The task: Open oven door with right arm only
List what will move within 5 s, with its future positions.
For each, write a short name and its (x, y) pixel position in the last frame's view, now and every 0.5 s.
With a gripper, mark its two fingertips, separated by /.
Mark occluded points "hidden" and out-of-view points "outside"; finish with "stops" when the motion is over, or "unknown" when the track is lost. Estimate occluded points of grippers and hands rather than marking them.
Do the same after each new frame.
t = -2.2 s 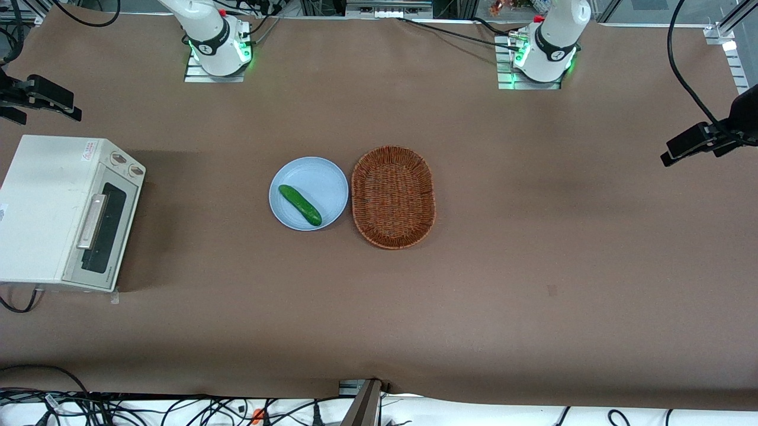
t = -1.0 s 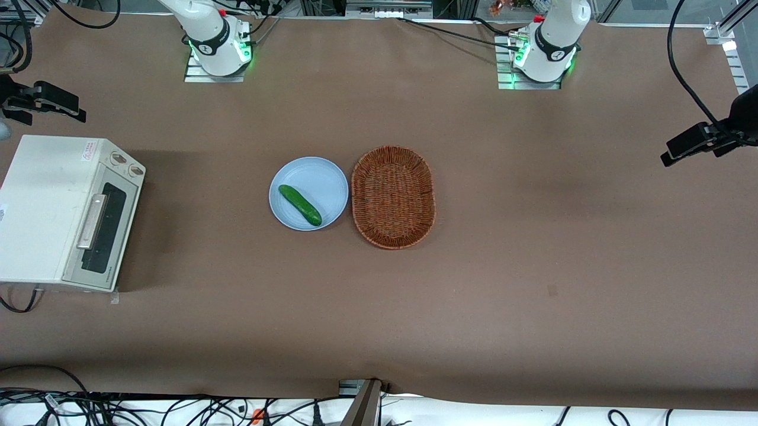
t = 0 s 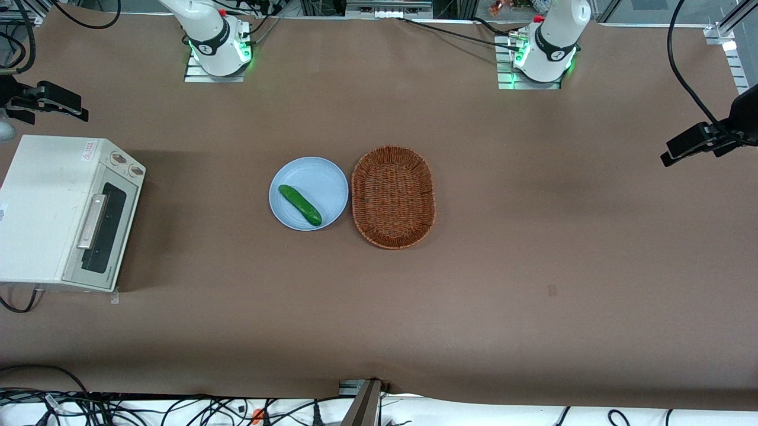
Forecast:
gripper: (36, 120)/(85, 117) (36, 120)/(85, 117) (41, 122)/(88, 119) (112, 139)/(123, 138) (127, 178)/(127, 178) (109, 192)/(109, 192) (86, 204)/(87, 204) (86, 208)/(86, 208) (88, 212)/(88, 212) (94, 212)/(94, 212) (110, 214)/(110, 214)

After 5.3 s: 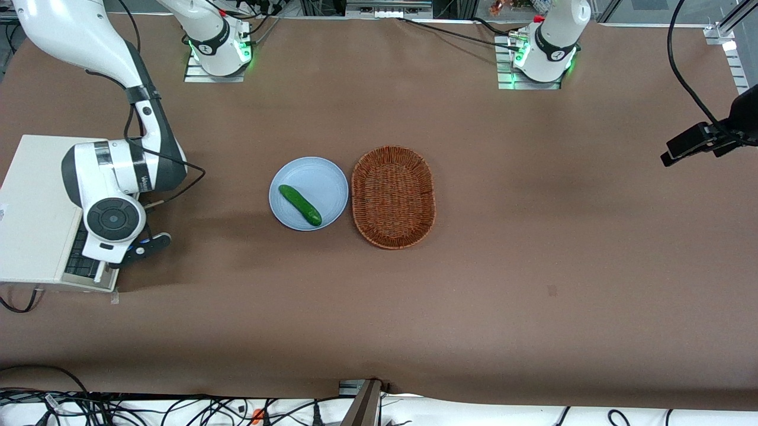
oven door with glass window: (120, 228) (136, 231) (149, 236) stops
gripper: (124, 217)/(124, 217) (161, 227)/(162, 227) (185, 236)/(185, 236) (189, 237)/(189, 237) (193, 230)/(193, 230) (204, 228)/(204, 228) (168, 229)/(182, 227) (107, 194)/(146, 189) (65, 152)/(109, 148) (35, 125)/(81, 122) (25, 122)/(73, 120)

